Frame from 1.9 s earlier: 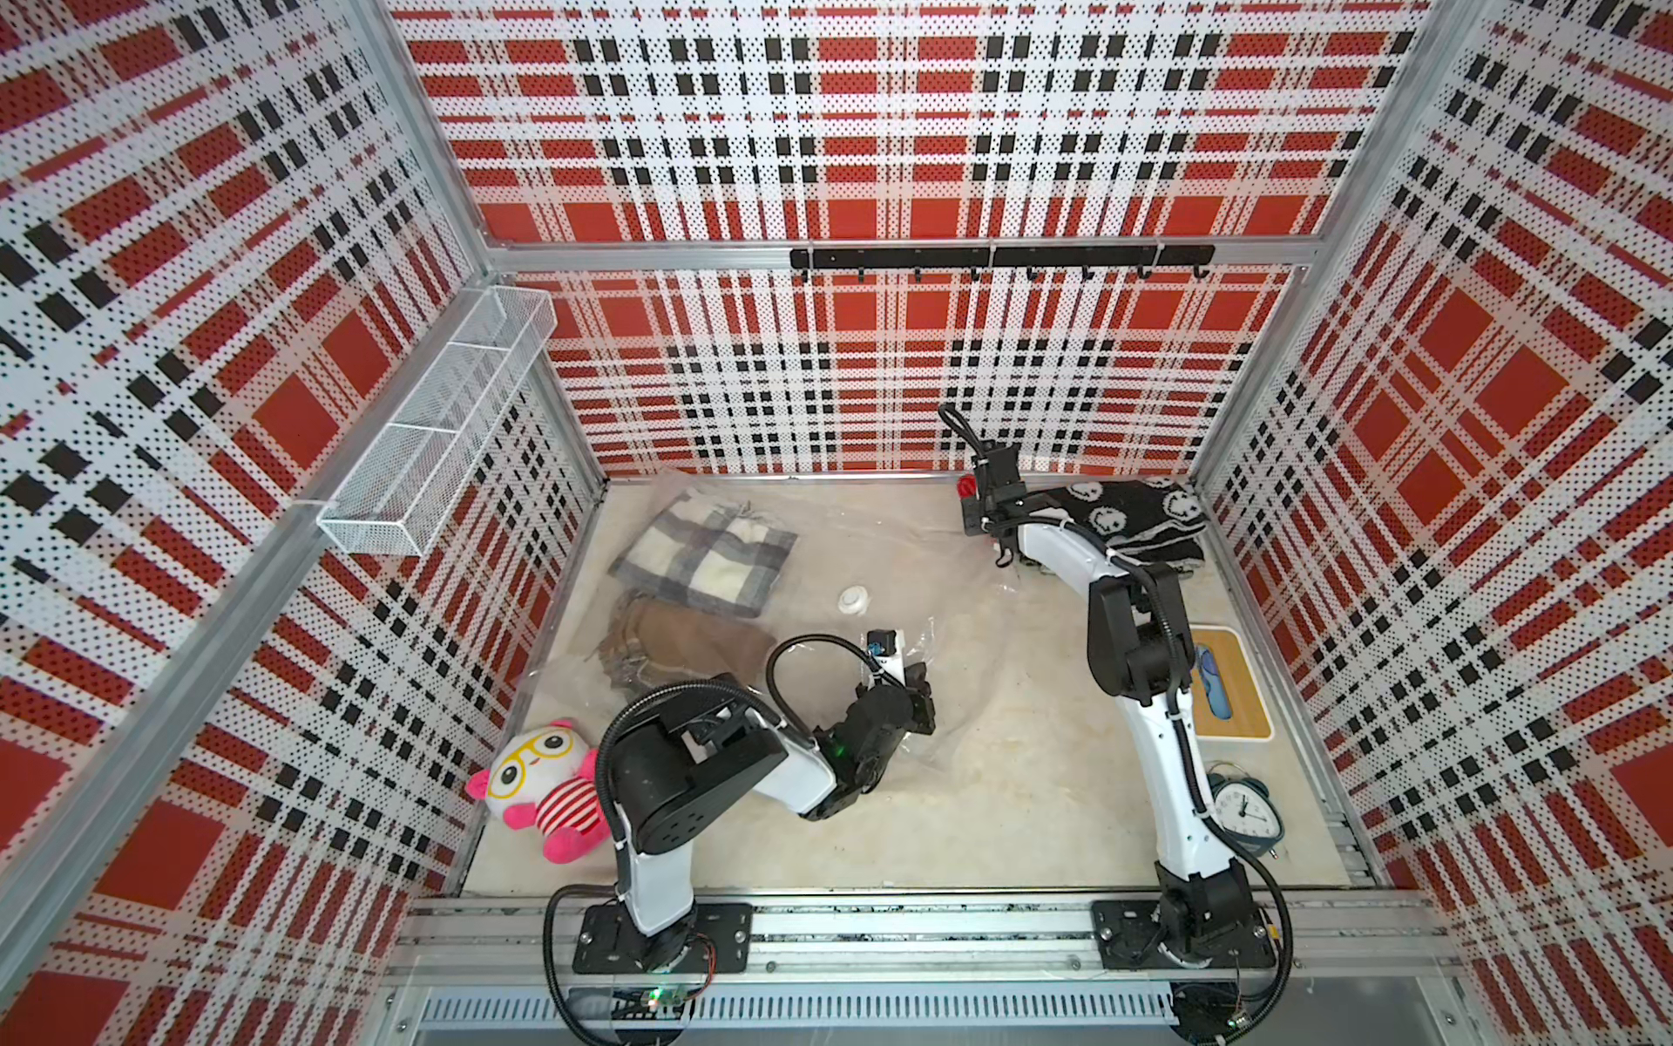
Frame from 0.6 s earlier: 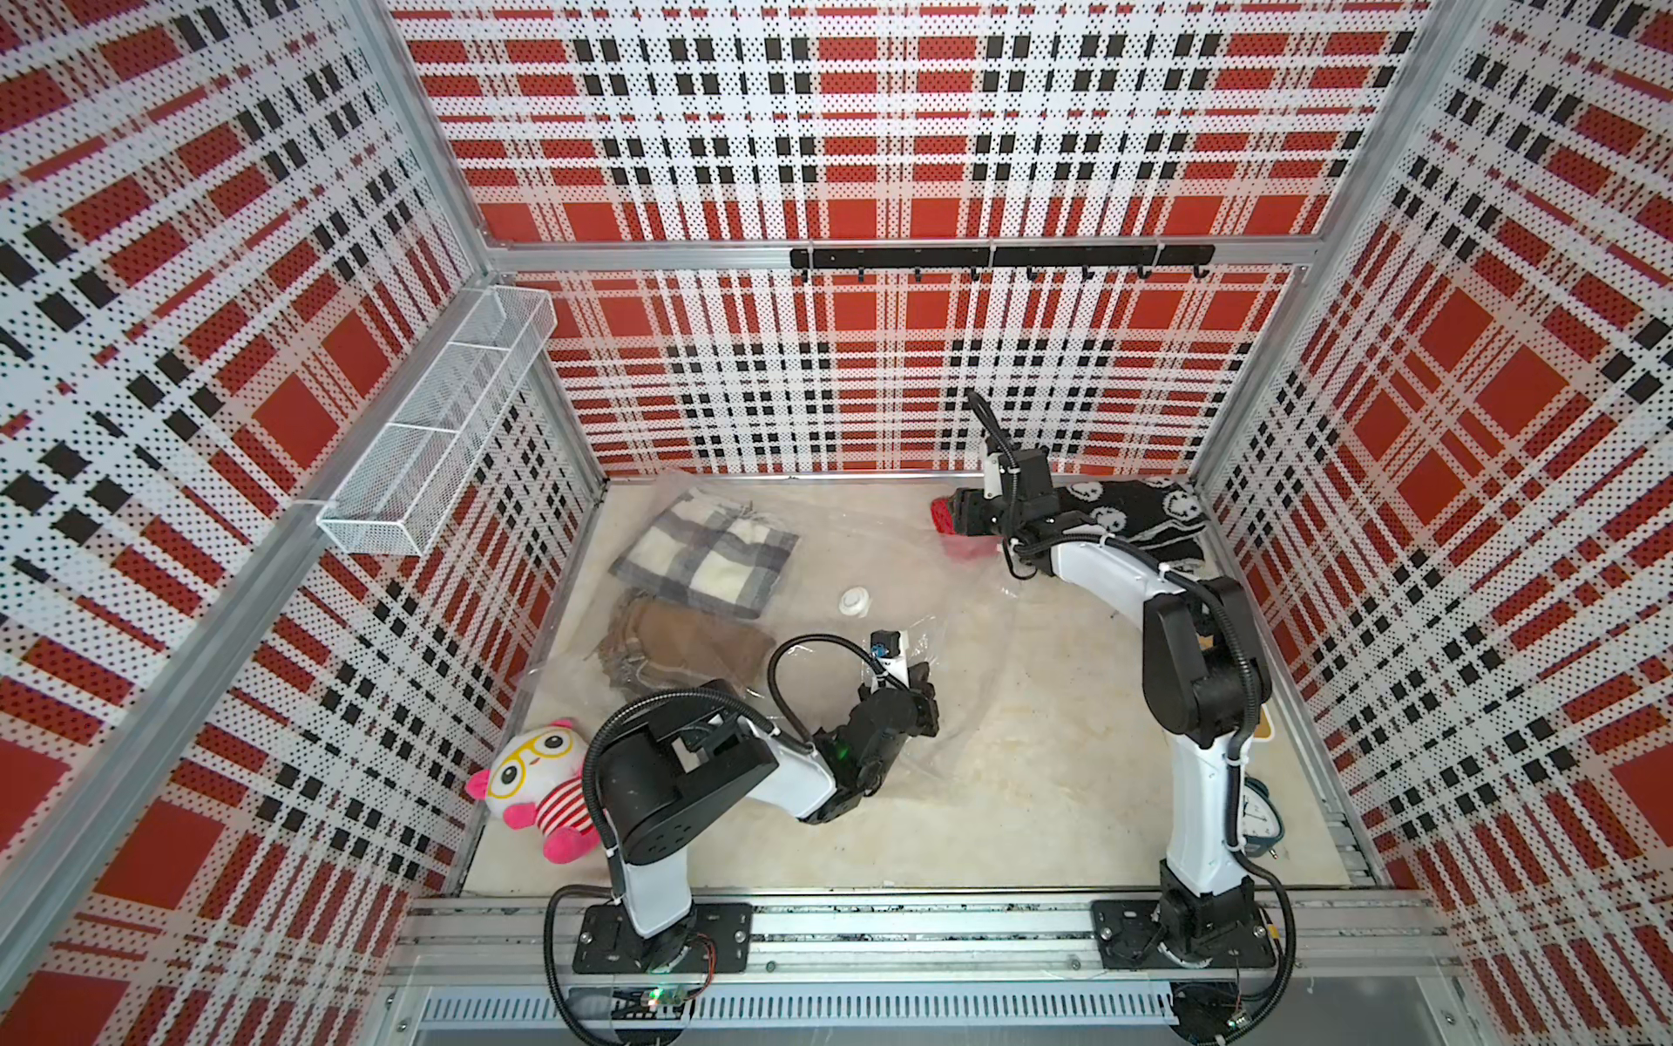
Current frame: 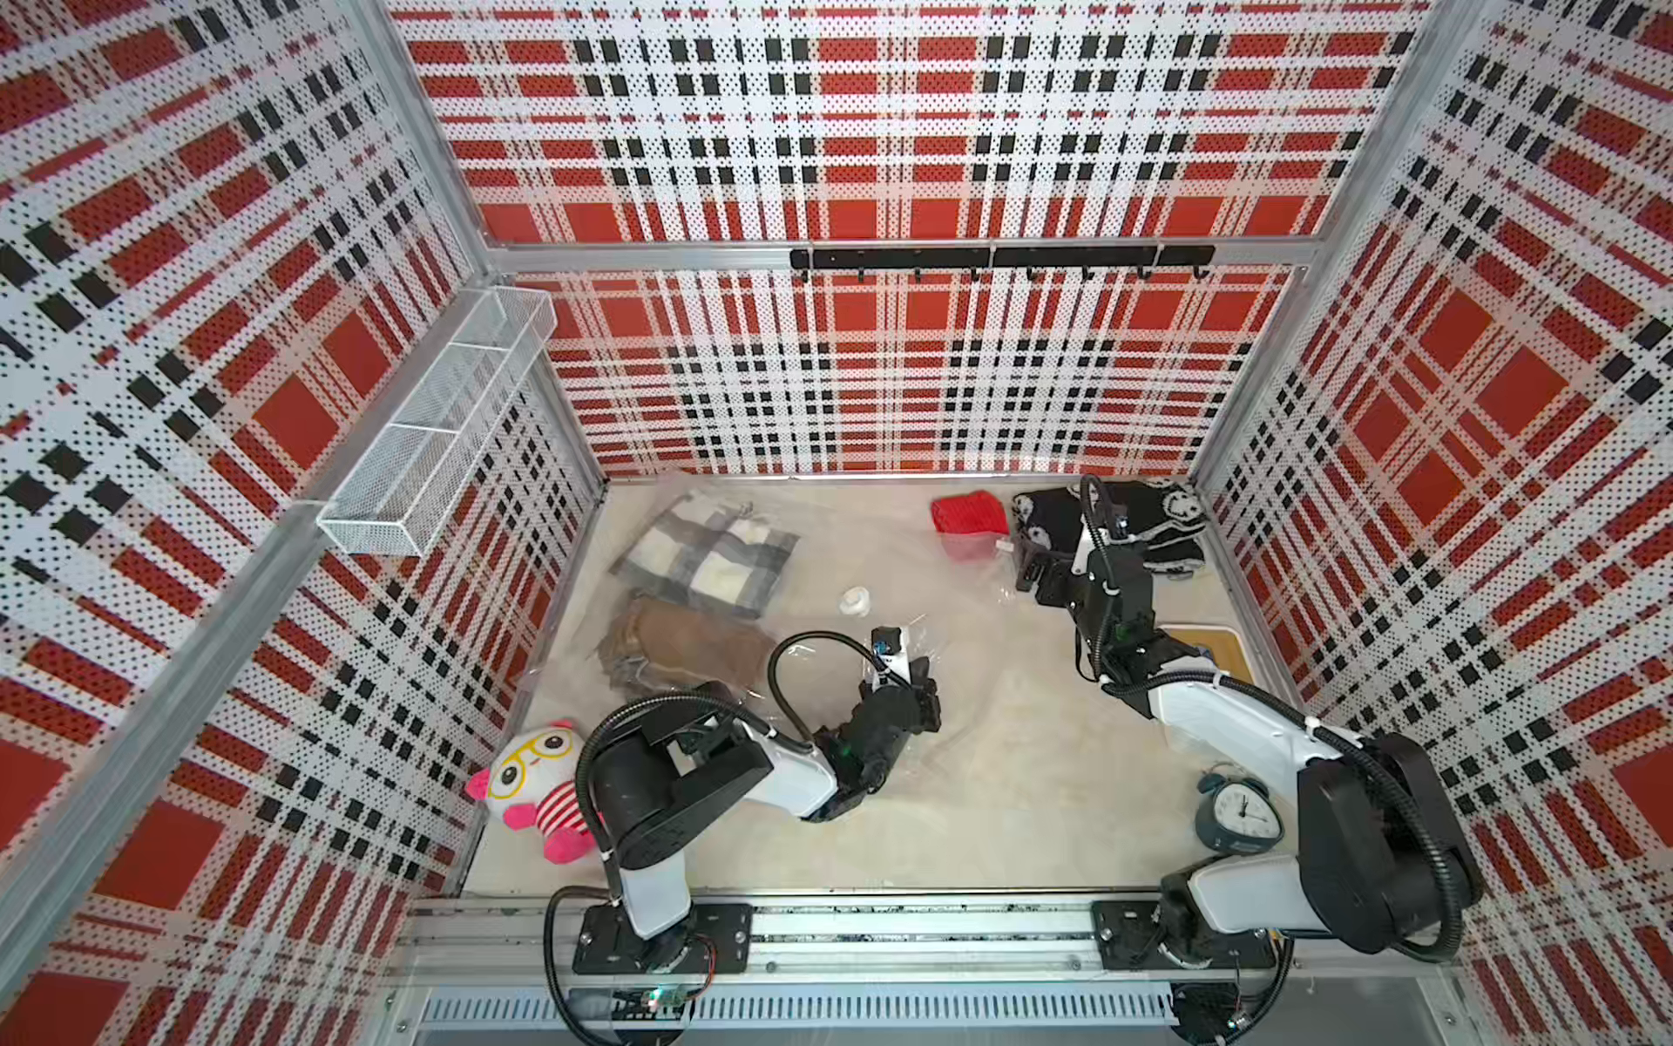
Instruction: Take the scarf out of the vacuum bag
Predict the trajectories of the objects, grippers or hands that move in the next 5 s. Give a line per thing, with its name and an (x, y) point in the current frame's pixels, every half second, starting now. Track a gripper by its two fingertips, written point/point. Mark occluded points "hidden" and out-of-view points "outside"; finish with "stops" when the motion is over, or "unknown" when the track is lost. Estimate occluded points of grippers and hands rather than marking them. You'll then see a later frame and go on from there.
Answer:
grey and cream plaid scarf: (706, 554) (708, 554) (708, 554) (708, 554) (709, 554) (713, 555) (717, 557) (725, 559) (737, 562) stops
robot's left gripper: (926, 663)/(927, 663) (929, 660)/(931, 661) (945, 656)/(946, 657) (950, 637)/(951, 637) (957, 605)/(958, 606) (971, 593)/(972, 593) (983, 599)/(985, 600) (963, 555)/(964, 555) (999, 593)/(1000, 594) (993, 590)/(994, 590) (980, 585)/(982, 585)
robot's right gripper: (1025, 542)/(1088, 552) (1020, 586)/(1076, 595) (973, 634)/(1022, 634) (963, 637)/(990, 633) (937, 658)/(954, 650) (917, 655)/(934, 647) (875, 614)/(899, 605) (883, 650)/(907, 643) (834, 600)/(862, 592) (804, 590)/(838, 585) (768, 574)/(798, 571)

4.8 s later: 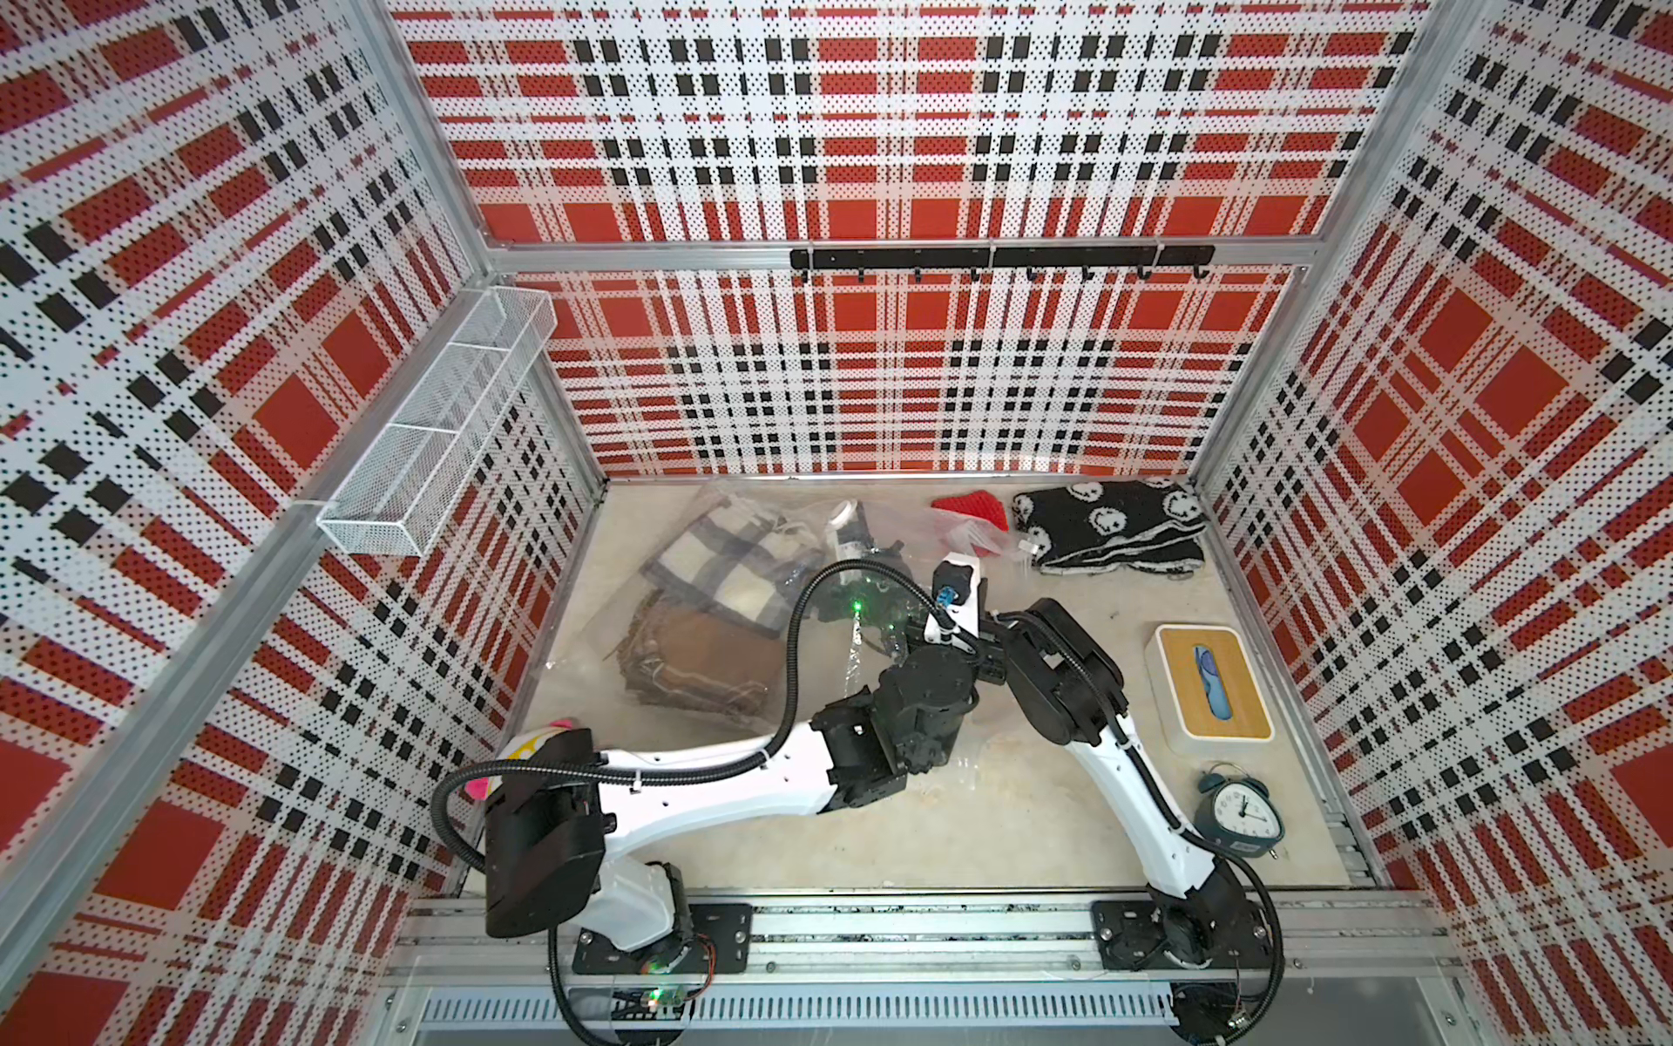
grey and cream plaid scarf: (740, 562) (738, 568) (756, 578) (793, 587) (827, 597) (847, 607) (846, 609) (846, 609) (856, 622) (876, 646) (902, 666)
robot's left gripper: (986, 585)/(988, 585) (965, 586)/(966, 587) (933, 569)/(934, 569) (928, 567)/(930, 568) (933, 580)/(934, 581) (946, 602)/(947, 602) (950, 609)/(952, 609) (950, 610)/(952, 610) (934, 605)/(936, 605) (925, 599)/(927, 599) (927, 580)/(928, 580)
robot's right gripper: (776, 586)/(807, 581) (780, 578)/(791, 578) (814, 593)/(818, 593) (853, 605)/(857, 605) (893, 626)/(897, 626) (900, 632)/(928, 633) (895, 634)/(933, 640) (878, 618)/(889, 620) (903, 635)/(907, 635) (938, 657)/(942, 657) (949, 668)/(953, 668)

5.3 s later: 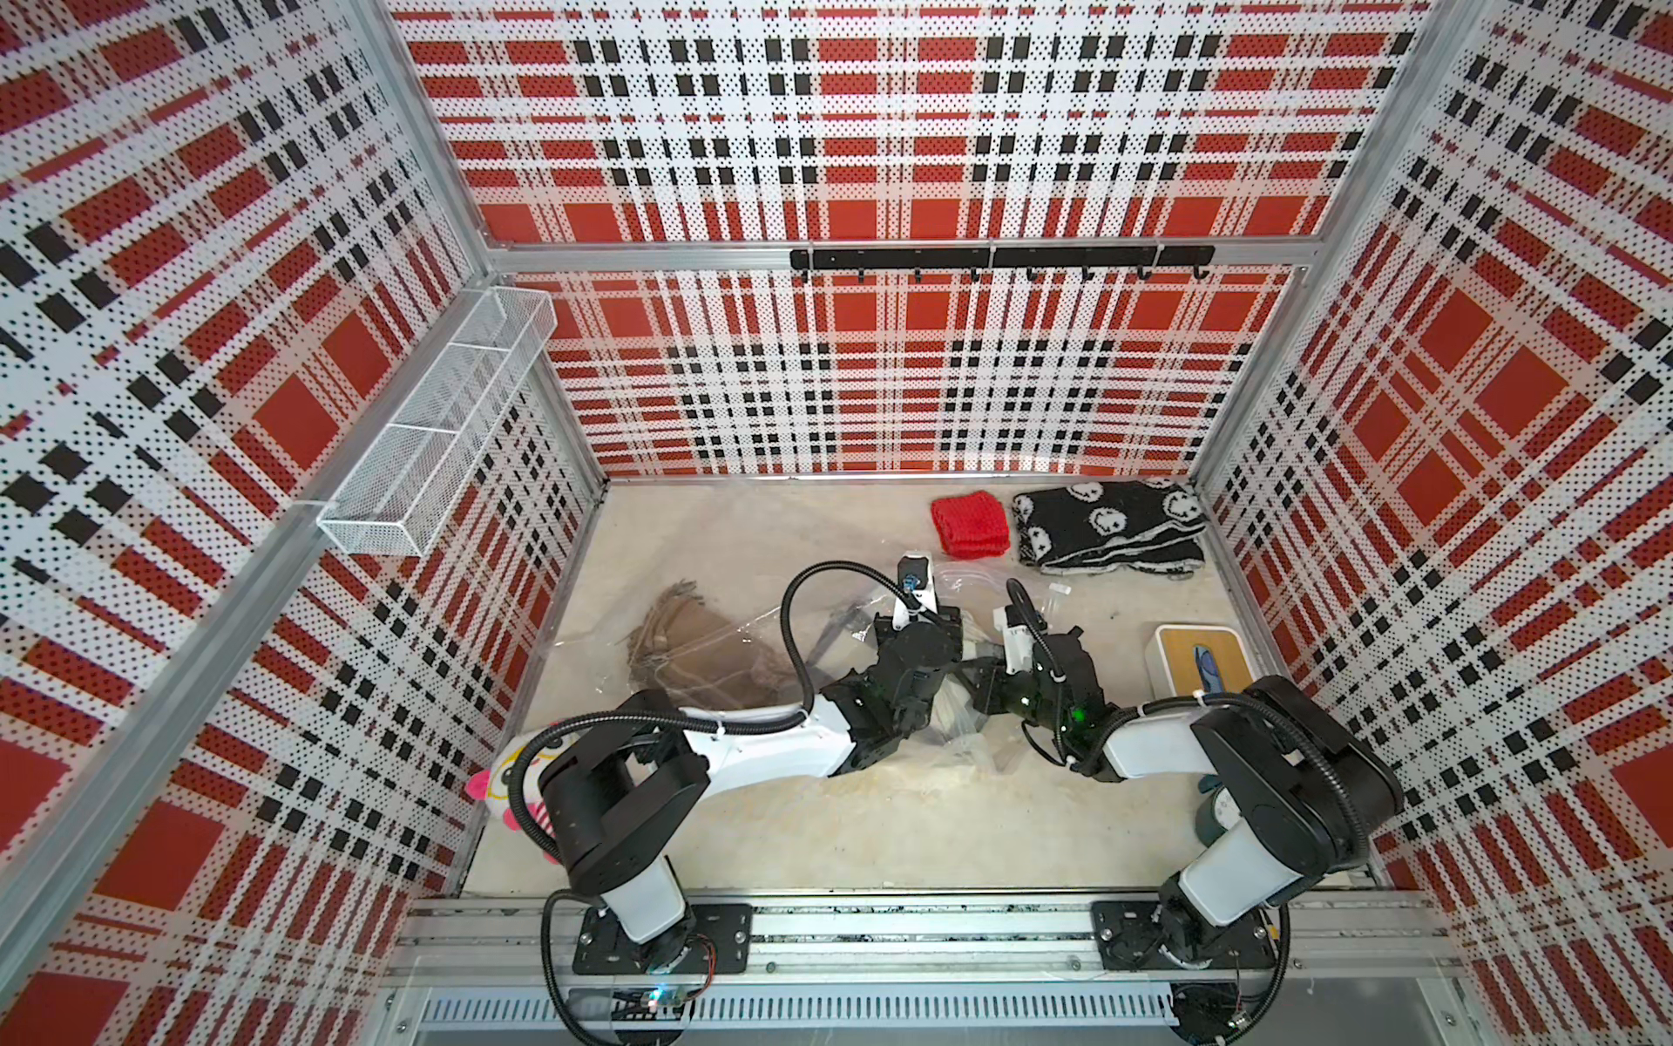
grey and cream plaid scarf: (917, 677) (933, 669) (946, 649) (971, 646) (988, 647) (994, 650) (998, 648) (1013, 641) (1036, 632) (1053, 626) (1056, 625)
robot's right gripper: (956, 666)/(961, 666) (973, 651)/(977, 652) (968, 621)/(973, 621) (1013, 626)/(1018, 627) (1015, 628)/(1041, 635) (1023, 654)/(1069, 672) (1013, 663)/(1019, 665) (1046, 654)/(1053, 656) (1099, 642)/(1107, 644) (1109, 617)/(1150, 629) (1069, 588)/(1140, 603)

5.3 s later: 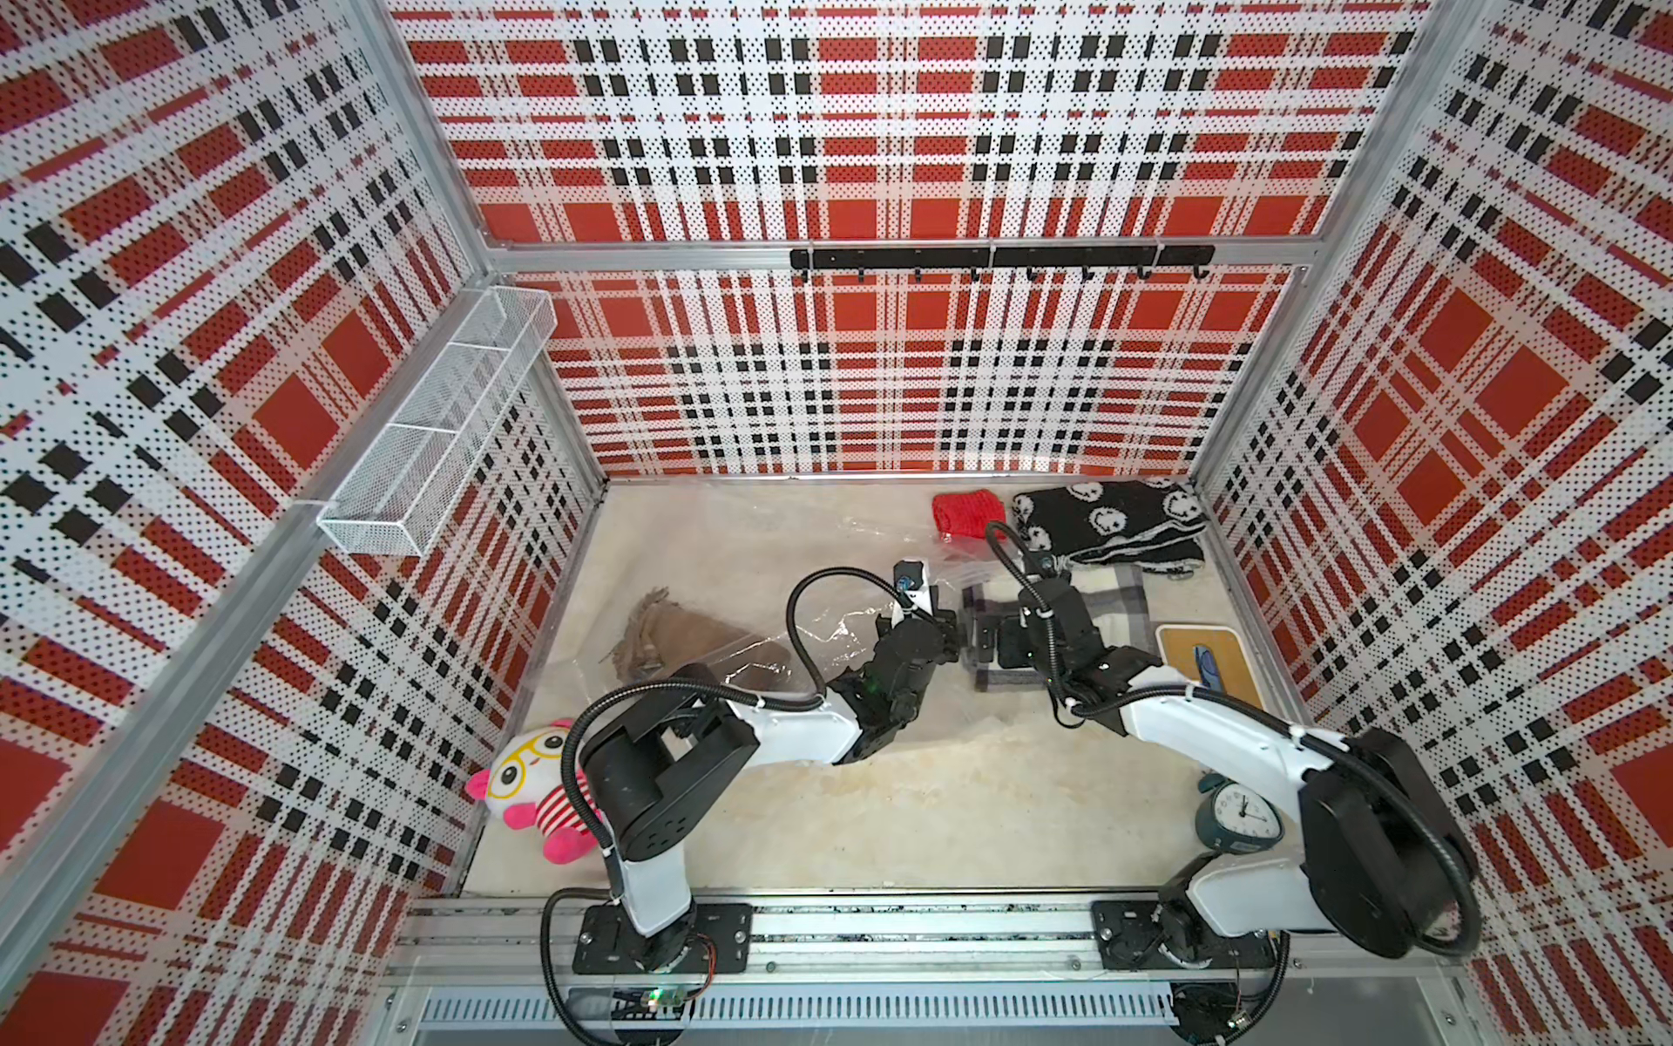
grey and cream plaid scarf: (1056, 625) (1056, 625) (1056, 623) (1058, 620) (1067, 609) (1074, 602) (1077, 599) (1079, 597) (1080, 599) (1067, 604) (1067, 604)
robot's left gripper: (934, 590)/(935, 590) (932, 593)/(933, 593) (934, 590)/(936, 590) (931, 579)/(932, 579) (930, 561)/(932, 561) (910, 539)/(911, 539) (880, 532)/(881, 532) (874, 539)/(875, 539) (882, 542)/(884, 542) (904, 548)/(905, 548) (926, 540)/(928, 540)
robot's right gripper: (982, 619)/(1046, 616) (956, 636)/(1015, 627) (978, 634)/(1009, 631) (1000, 622)/(1008, 622) (1012, 602)/(1019, 603) (1028, 593)/(1034, 595) (1035, 589)/(1040, 592) (1041, 584)/(1046, 587) (1024, 584)/(1039, 591) (1013, 572)/(1046, 586) (1013, 595)/(1023, 598)

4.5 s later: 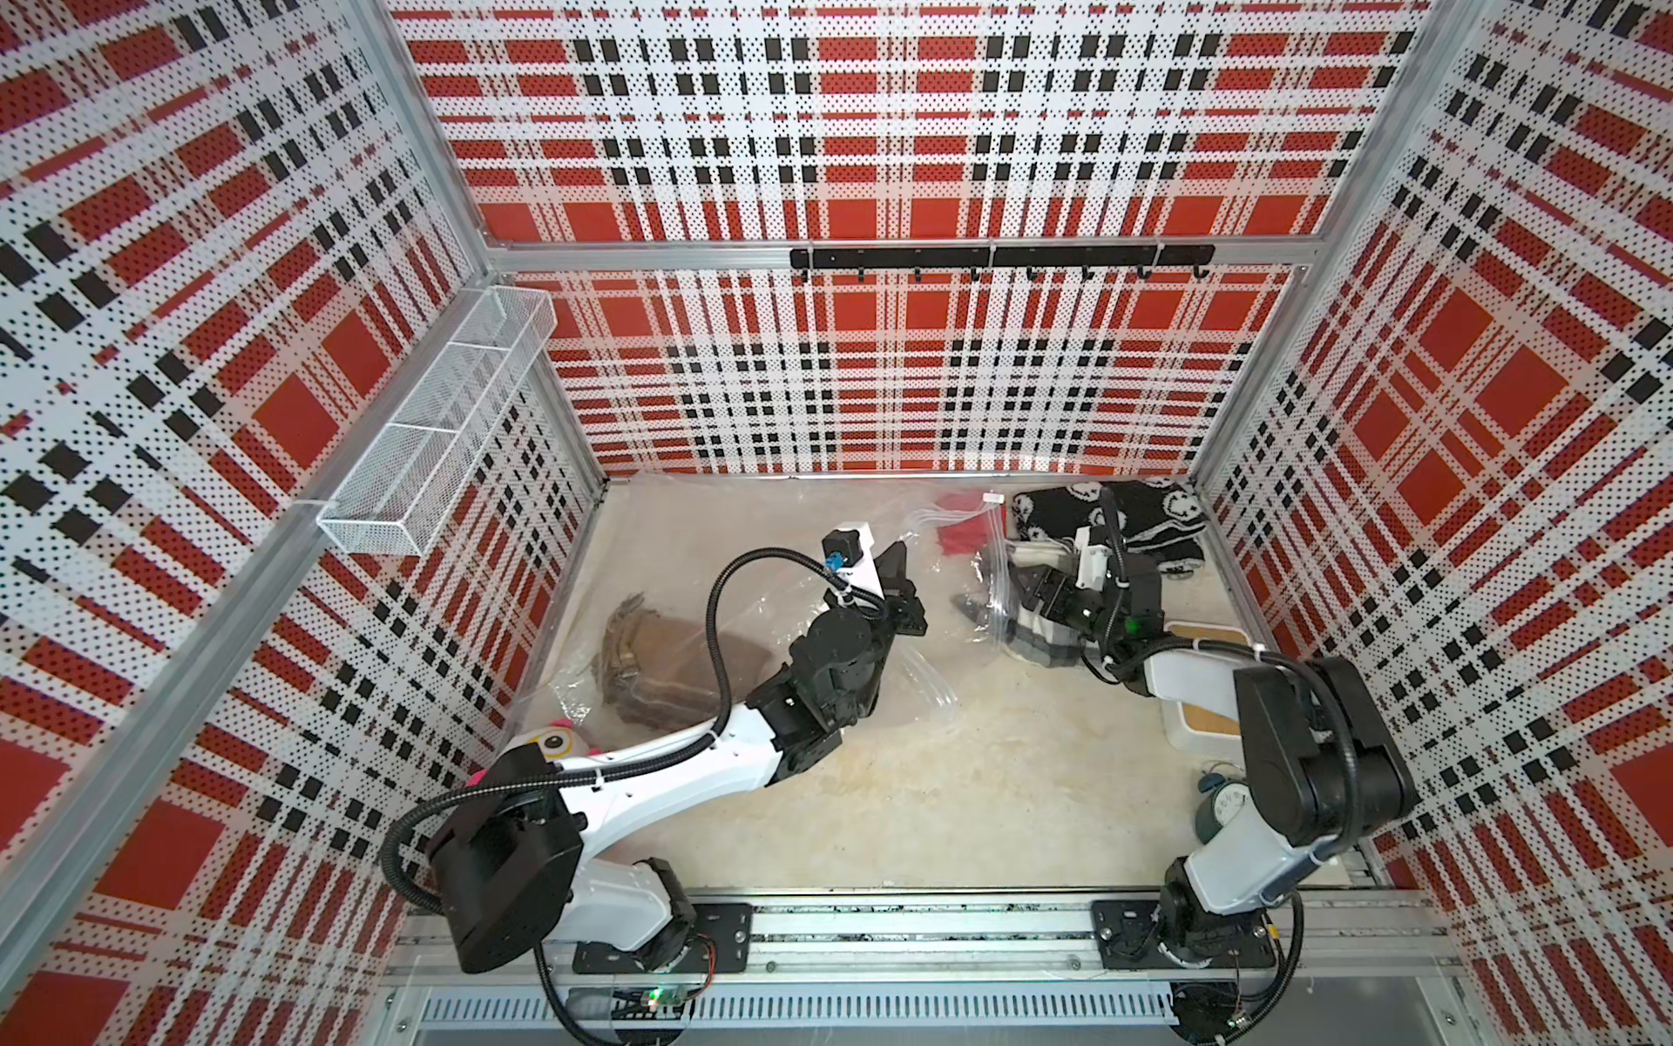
clear plastic vacuum bag: (776, 596) (782, 596) (789, 601) (789, 612) (789, 613) (789, 615) (792, 601) (808, 591) (823, 607) stops
brown fringed scarf: (685, 662) (690, 662) (698, 662) (695, 662) (695, 662) (695, 662) (695, 657) (714, 643) (742, 617) stops
robot's left gripper: (904, 548)/(905, 548) (926, 540)/(928, 540) (949, 547)/(950, 548) (960, 589)/(962, 589) (962, 594)/(964, 594) (964, 594)/(965, 594) (933, 524)/(934, 525) (989, 489)/(990, 489) (1013, 564)/(1014, 565) (953, 553)/(954, 553) (982, 555)/(984, 556)
robot's right gripper: (1013, 572)/(1046, 586) (1013, 595)/(1023, 598) (1018, 595)/(1044, 605) (1040, 590)/(1084, 603) (968, 619)/(1011, 623) (905, 638)/(941, 635) (908, 647)/(937, 640) (906, 635)/(933, 628) (916, 657)/(943, 650) (901, 684)/(925, 667) (852, 664)/(878, 650)

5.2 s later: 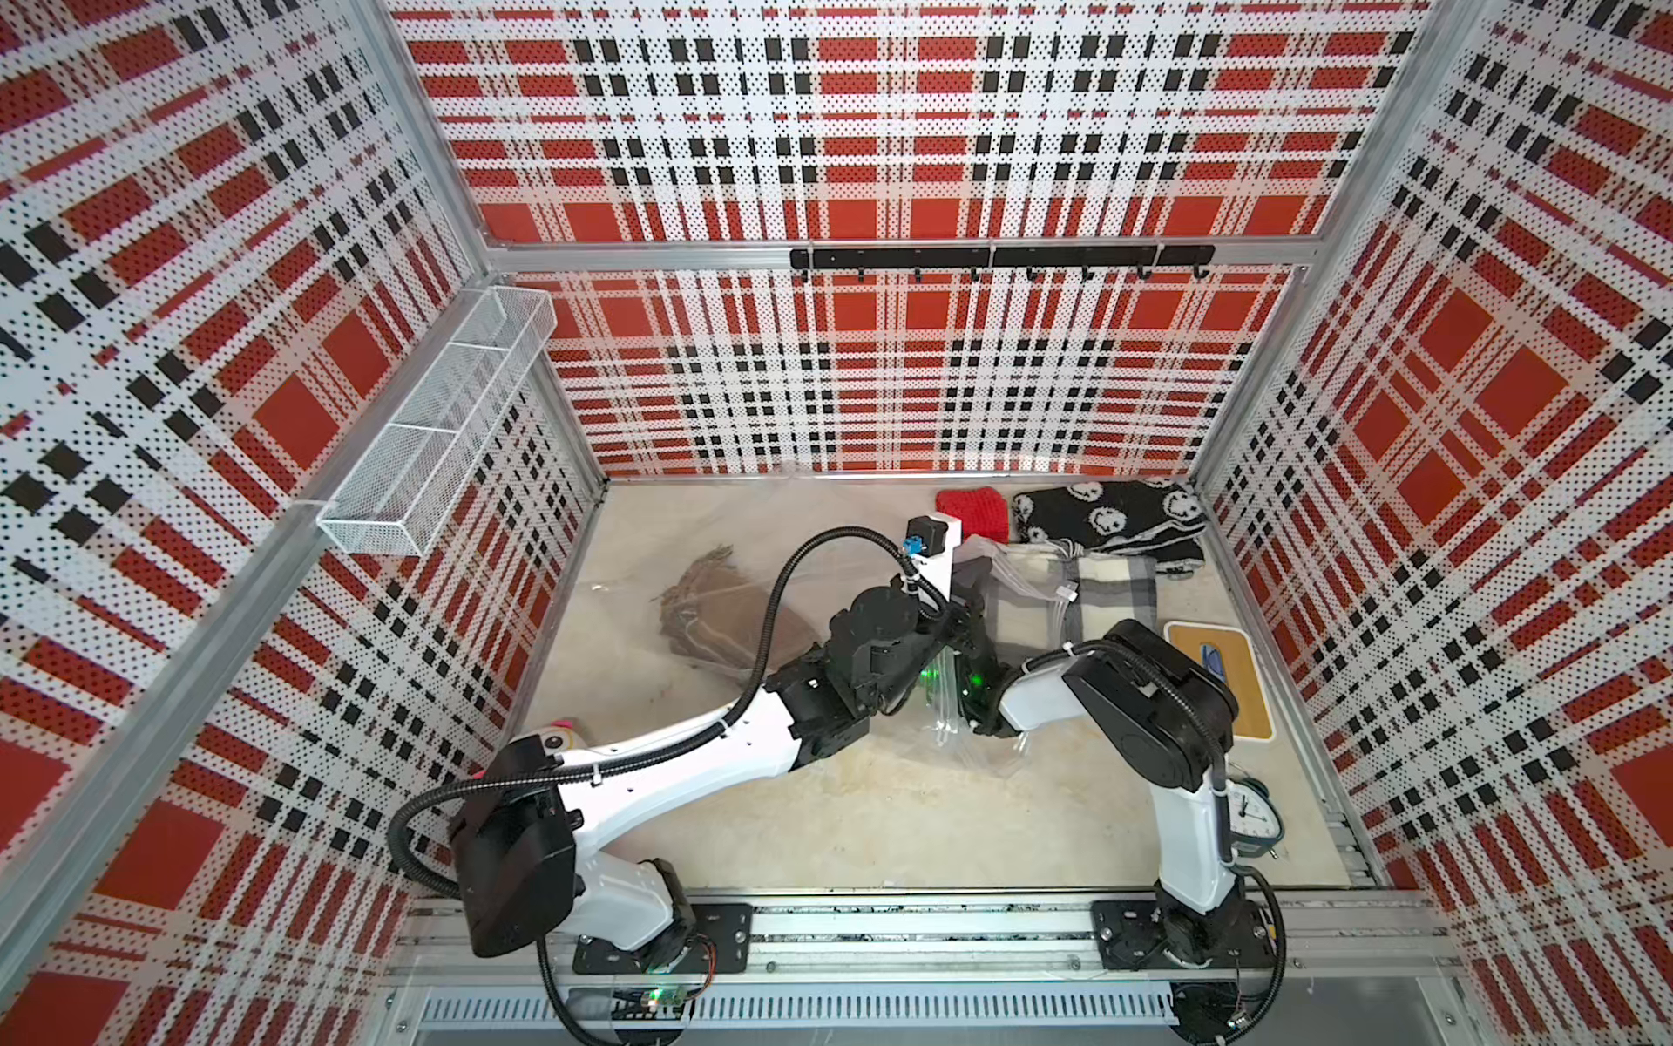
brown fringed scarf: (742, 617) (745, 617) (745, 617) (781, 626) (818, 638) (841, 651) (856, 661) (857, 662) (853, 660) (885, 678) (912, 701)
robot's left gripper: (990, 564)/(992, 565) (985, 564)/(987, 565) (973, 569)/(975, 570) (939, 562)/(940, 562) (917, 571)/(919, 571) (901, 571)/(902, 571) (893, 580)/(895, 580) (896, 582)/(897, 583) (897, 591)/(898, 592) (886, 611)/(887, 611) (866, 637)/(868, 637)
robot's right gripper: (836, 656)/(864, 644) (814, 646)/(843, 641) (788, 639)/(806, 637) (823, 650)/(826, 649) (872, 671)/(876, 670) (902, 671)/(906, 670) (916, 678)/(929, 676) (911, 695)/(952, 691) (888, 683)/(894, 683) (928, 692)/(933, 692) (956, 707)/(962, 707)

